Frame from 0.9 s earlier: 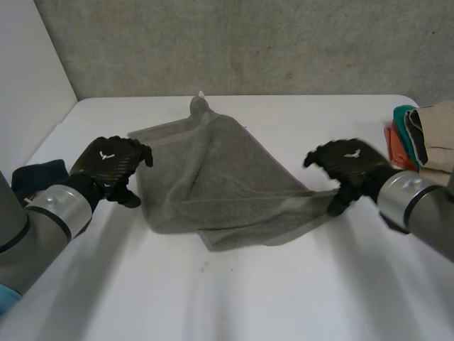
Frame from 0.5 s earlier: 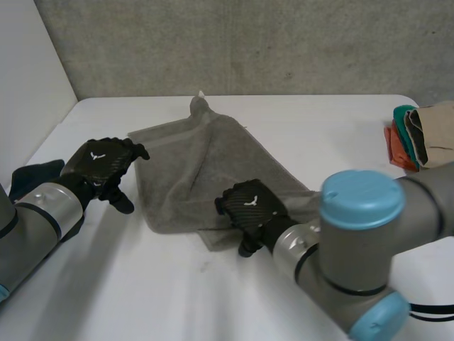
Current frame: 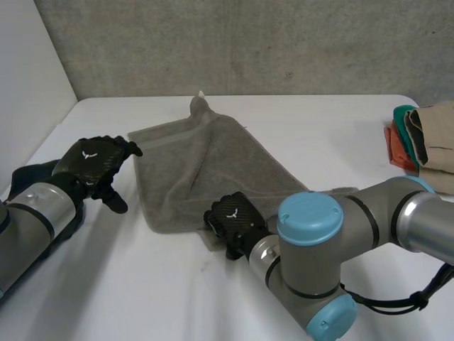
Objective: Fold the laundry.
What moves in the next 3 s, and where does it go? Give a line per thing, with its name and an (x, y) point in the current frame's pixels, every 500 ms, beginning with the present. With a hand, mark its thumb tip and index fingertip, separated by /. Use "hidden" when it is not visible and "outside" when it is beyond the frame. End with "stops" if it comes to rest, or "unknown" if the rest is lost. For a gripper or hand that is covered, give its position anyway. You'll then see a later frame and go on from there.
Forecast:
gray terry towel: (220, 181) (213, 172) (212, 146) (221, 164) (280, 143) (233, 82) (205, 45)
left robot hand: (124, 210)/(140, 154) (117, 207)/(133, 141) (130, 205)/(133, 149) (141, 224)/(146, 167) (107, 165)/(106, 151) outside outside
right robot hand: (231, 256)/(208, 224) (227, 211)/(208, 183) (210, 85)/(195, 63) (220, 71)/(210, 52) (343, 14)/(336, 4) outside outside

